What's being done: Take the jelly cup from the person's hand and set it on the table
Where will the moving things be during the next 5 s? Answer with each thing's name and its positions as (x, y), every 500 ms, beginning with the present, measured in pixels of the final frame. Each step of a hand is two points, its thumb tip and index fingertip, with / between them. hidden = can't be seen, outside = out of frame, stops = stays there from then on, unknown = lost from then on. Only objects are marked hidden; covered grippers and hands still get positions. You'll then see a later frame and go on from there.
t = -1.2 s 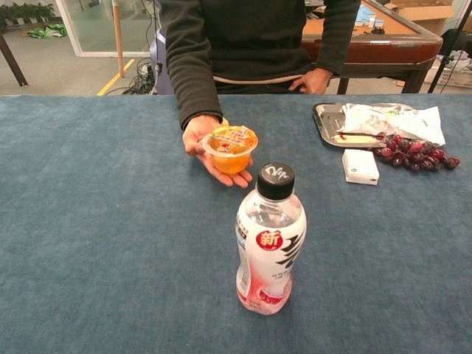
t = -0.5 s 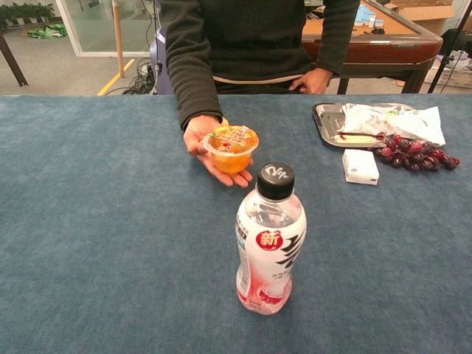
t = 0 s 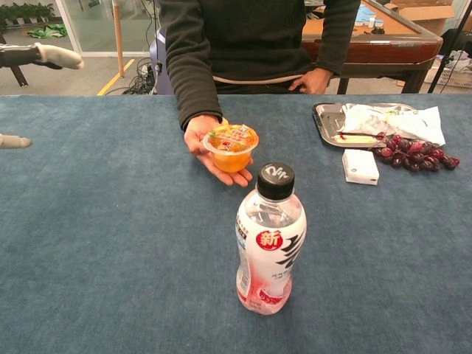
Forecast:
orange jelly cup: (231, 148) (231, 148) (231, 148) (231, 148) (231, 148) (210, 131) (174, 118) (140, 161) (138, 181) (136, 181) (133, 183)
white robot hand: (30, 142)/(82, 65) (119, 142)/(179, 77) (180, 142)/(245, 89) (206, 150)/(270, 109) (214, 164)/(265, 136) (198, 153)/(238, 129) (166, 142)/(201, 116) (131, 184)/(172, 155) (123, 193)/(181, 147) (61, 151)/(95, 90) outside

